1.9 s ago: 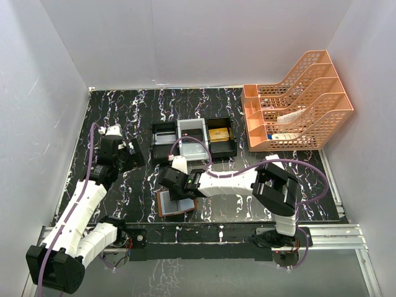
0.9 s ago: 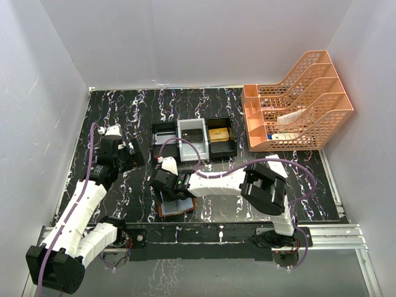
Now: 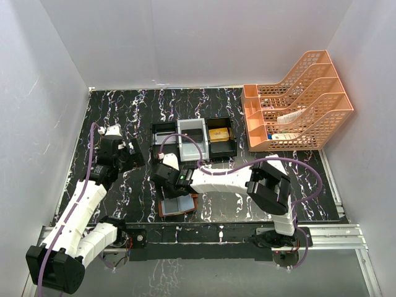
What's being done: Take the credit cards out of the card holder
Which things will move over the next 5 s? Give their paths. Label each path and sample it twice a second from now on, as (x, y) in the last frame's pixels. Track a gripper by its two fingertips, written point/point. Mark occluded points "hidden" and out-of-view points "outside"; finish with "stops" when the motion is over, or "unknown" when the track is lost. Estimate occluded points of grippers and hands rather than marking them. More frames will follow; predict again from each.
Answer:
robot's left gripper: (121, 164)/(142, 158) (122, 164)/(142, 158) (122, 164)/(142, 158) (129, 174)/(147, 165) (126, 184)/(142, 170) (124, 189)/(140, 174) (133, 193)/(148, 179) (149, 201)/(157, 194) (157, 203)/(161, 199) (159, 202)/(163, 196) (161, 203)/(165, 197)

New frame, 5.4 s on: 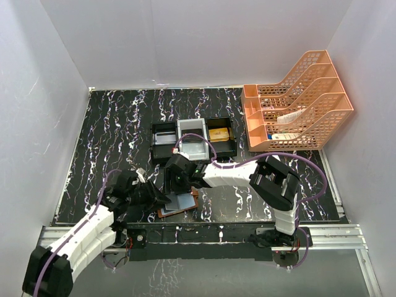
black credit card: (172, 201) (175, 197) (177, 196) (178, 197) (179, 197) stops
robot's left gripper: (168, 204)/(171, 201) (172, 206)/(176, 202) (182, 196)/(188, 193) (190, 194)/(198, 193) (170, 185)/(179, 183) (178, 187)/(186, 185) (179, 194)/(186, 192) (183, 197)/(188, 195) (184, 197)/(187, 196) (185, 196)/(185, 196) (181, 195)/(181, 195)
robot's right gripper: (164, 194)/(174, 194) (164, 190)/(177, 190) (177, 178)/(193, 180) (192, 182)/(201, 185) (184, 191)/(188, 192) (188, 192)/(192, 194) stops

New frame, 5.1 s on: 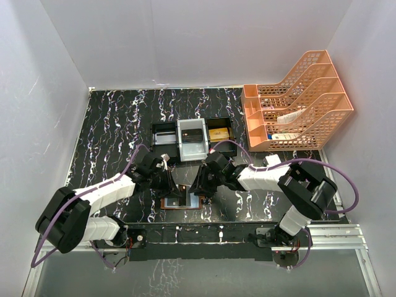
black credit card: (181, 196) (181, 194) (182, 192) (182, 189) (179, 180) (179, 173) (182, 169) (183, 168) (183, 167) hidden hidden
robot's left gripper: (181, 195)/(181, 195) (182, 194)/(182, 194) (184, 194)/(184, 194) (181, 187)/(181, 187) (176, 179)/(176, 179) (175, 170)/(175, 170) (179, 168)/(179, 168) (179, 168)/(179, 168) (178, 169)/(180, 167) (155, 166)/(169, 160) (148, 171)/(163, 164)
robot's right gripper: (190, 191)/(194, 193) (187, 192)/(190, 193) (187, 191)/(190, 193) (182, 183)/(193, 188) (187, 165)/(200, 172) (190, 167)/(197, 172) (183, 165)/(185, 167) (181, 168)/(182, 169) (181, 166)/(181, 166) (189, 146)/(189, 146) (192, 137)/(192, 137)

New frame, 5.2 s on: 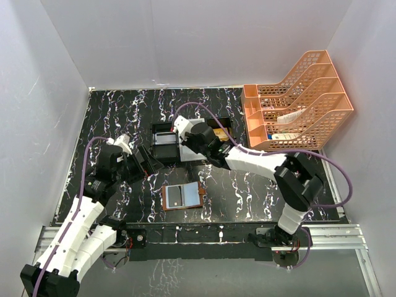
robot's left gripper: (147, 173)/(163, 165) (147, 174)/(163, 167) (148, 175)/(163, 167) (149, 177)/(164, 169) (151, 178)/(166, 170) (153, 179)/(167, 171) (147, 177)/(162, 169) (151, 181)/(165, 172) (155, 184)/(166, 177) (163, 187)/(168, 183) (168, 191)/(171, 188)
robot's right gripper: (190, 138)/(190, 138) (192, 133)/(192, 133) (190, 129)/(190, 129) (189, 133)/(190, 130) (189, 137)/(191, 127) (189, 131)/(198, 116) (196, 119)/(217, 114) (182, 179)/(193, 181) (176, 192)/(182, 194) (177, 193)/(181, 195) (179, 193)/(182, 194)

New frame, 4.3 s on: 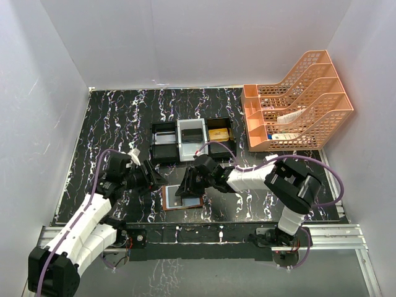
robot's left gripper: (160, 187)/(167, 182) (165, 190)/(170, 187) (171, 194)/(174, 192) (170, 198)/(171, 197) (171, 199)/(172, 198) (171, 199)/(172, 199) (171, 199)/(171, 199) (171, 199)/(171, 199) (171, 199)/(171, 199) (169, 197)/(170, 196) (169, 191)/(172, 189)
robot's right gripper: (177, 194)/(181, 196) (178, 193)/(182, 194) (180, 193)/(183, 195) (180, 194)/(183, 195) (181, 195)/(182, 195) (182, 196)/(182, 197) (181, 196)/(181, 196) (185, 196)/(185, 196) (185, 198)/(185, 198) (185, 196)/(185, 196) (187, 195)/(187, 195)

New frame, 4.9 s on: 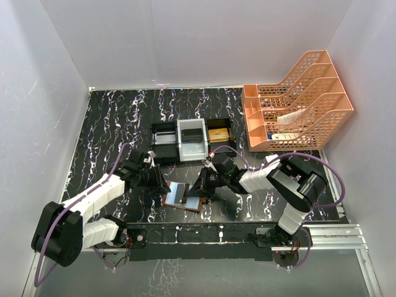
black credit card: (181, 194) (182, 194) (182, 194) (182, 194) (188, 194) (187, 194) (187, 194) (187, 194) (190, 188) (192, 181) (195, 170)
robot's left gripper: (168, 192)/(171, 191) (177, 192)/(178, 192) (176, 195)/(176, 195) (177, 195)/(177, 195) (174, 195)/(175, 195) (181, 191)/(183, 191) (181, 197)/(182, 197) (181, 197)/(182, 197) (181, 197)/(181, 197) (173, 192)/(178, 191) (160, 179)/(176, 176)
robot's right gripper: (187, 195)/(187, 195) (188, 195)/(188, 195) (187, 195)/(187, 195) (185, 194)/(185, 194) (191, 194)/(191, 194) (190, 194)/(190, 194) (188, 192)/(189, 193) (186, 194)/(188, 195) (188, 194)/(188, 194) (193, 182)/(193, 182) (195, 171)/(195, 171)

